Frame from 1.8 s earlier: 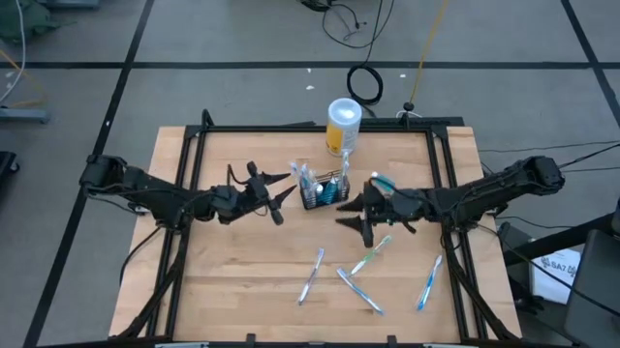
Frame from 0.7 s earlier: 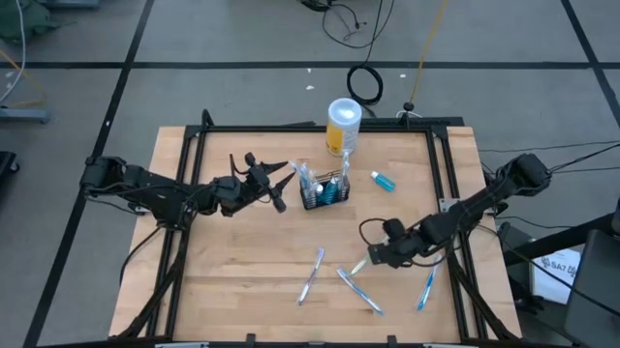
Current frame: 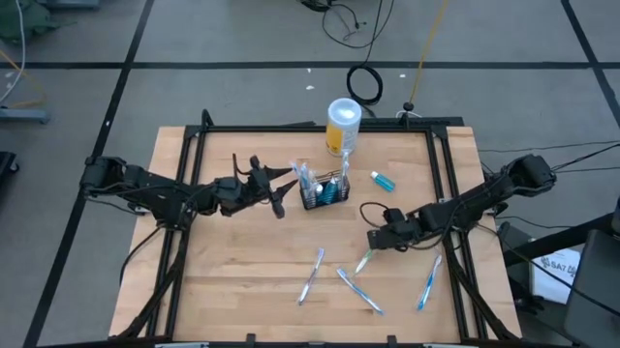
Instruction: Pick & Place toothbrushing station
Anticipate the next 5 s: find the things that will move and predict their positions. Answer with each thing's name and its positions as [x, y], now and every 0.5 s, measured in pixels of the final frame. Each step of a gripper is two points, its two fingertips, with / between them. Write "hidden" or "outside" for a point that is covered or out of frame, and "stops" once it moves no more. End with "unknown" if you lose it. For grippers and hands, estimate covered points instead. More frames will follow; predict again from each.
green toothbrush: [371, 251] [372, 249] [361, 216] [350, 182] [338, 165] [333, 164] [332, 169] stops
robot's right gripper: [377, 239]/[385, 238] [375, 233]/[377, 232] [356, 231]/[356, 231] [352, 176]/[352, 176] [334, 151]/[334, 151] [330, 153]/[330, 153] [329, 158]/[329, 158] [332, 163]/[332, 163] [334, 162]/[334, 162] [334, 165]/[335, 164] [332, 170]/[338, 164]

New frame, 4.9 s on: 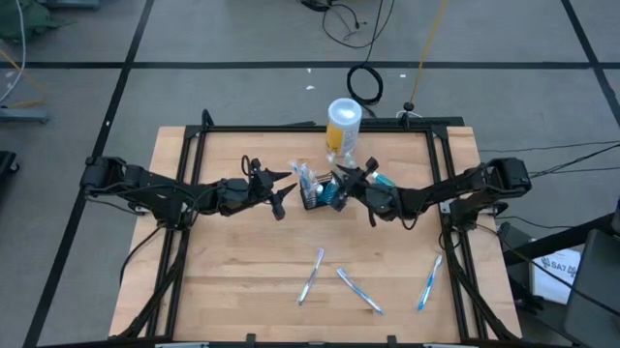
robot's right gripper: [332, 170]/[336, 165] [328, 161]/[334, 152] [326, 139]/[334, 129] [322, 145]/[330, 136] [326, 143]/[328, 140] [326, 146]/[326, 146] [322, 141]/[322, 141] [327, 148]/[327, 148] [330, 162]/[330, 162] [330, 162]/[332, 159] [331, 176]/[338, 164]

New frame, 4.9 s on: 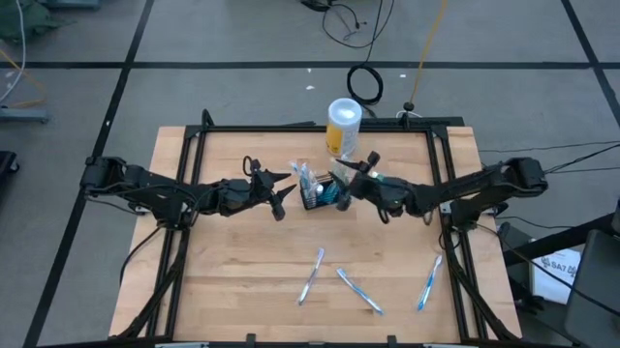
light blue toothbrush: [359, 291] [359, 291] [358, 292] [357, 293] [357, 288] [358, 284] [357, 279] [352, 260] [346, 240] [342, 212] [341, 183]
robot's right gripper: [329, 171]/[337, 161] [342, 236]/[345, 224] [340, 273]/[342, 261] [337, 287]/[338, 276] [337, 279]/[337, 274] [331, 262]/[331, 262] [344, 269]/[345, 262] [341, 281]/[343, 270] [334, 262]/[334, 261] [336, 189]/[336, 189] [337, 167]/[337, 167]

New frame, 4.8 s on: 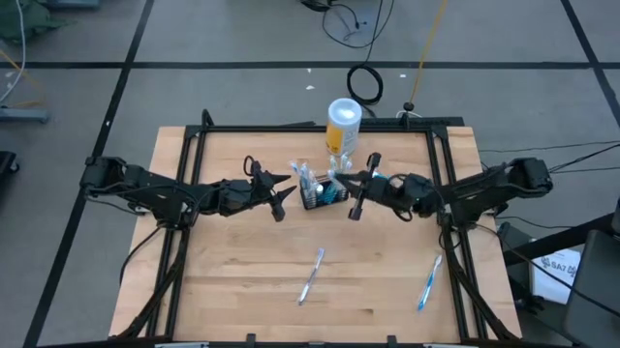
robot's left gripper: [291, 177]/[297, 186] [291, 177]/[297, 187] [291, 177]/[296, 187] [291, 177]/[296, 187] [291, 177]/[296, 187] [291, 177]/[296, 187] [301, 204]/[302, 215] [318, 236]/[319, 248] [320, 257]/[322, 268] [318, 249]/[323, 258] [311, 253]/[317, 262]
robot's right gripper: [334, 174]/[334, 174] [338, 169]/[338, 169] [343, 174]/[343, 174] [344, 179]/[344, 178] [343, 179]/[348, 173] [349, 184]/[355, 175] [347, 212]/[350, 202] [347, 220]/[349, 210] stops

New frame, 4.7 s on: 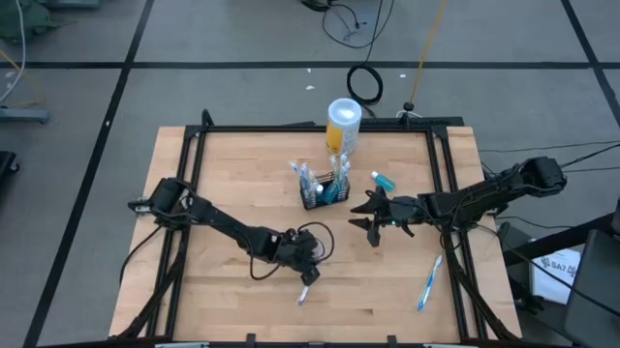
purple toothbrush: [311, 276] [310, 260] [309, 244] [306, 218] [303, 184] [305, 170] [307, 165] [310, 165] [310, 173] [308, 178] [309, 179]
robot's left gripper: [314, 254]/[319, 263] [312, 252]/[316, 260] [317, 250]/[317, 250] [302, 200]/[302, 200] [305, 171]/[305, 171] [304, 157]/[304, 157] [306, 158]/[306, 158] [310, 155]/[310, 155] [310, 167]/[310, 168] [307, 178]/[308, 179] [303, 174]/[305, 177]

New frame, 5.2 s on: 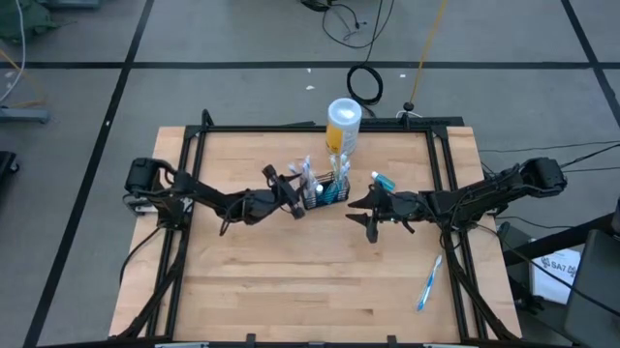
bright blue toothbrush: [429, 282] [429, 282] [429, 282] [429, 282] [431, 282] [434, 283] [420, 275] [390, 257] [369, 244] [356, 238] [343, 231]
robot's left gripper: [302, 174]/[307, 181] [294, 169]/[303, 179] [293, 171]/[302, 181] [293, 171]/[302, 181] [292, 167]/[301, 176] [293, 170]/[301, 180] [293, 170]/[301, 180] [297, 174]/[305, 184] [320, 217]/[318, 230] [340, 218]/[340, 239] [345, 222]/[342, 244]
robot's right gripper: [345, 214]/[348, 206] [341, 231]/[340, 221] [367, 274]/[370, 268] [425, 286]/[433, 283] [429, 274]/[437, 273] [431, 271]/[436, 269] [418, 264]/[418, 264] [389, 253]/[389, 253] [363, 231]/[363, 231] [348, 231]/[348, 231] [337, 230]/[337, 230]

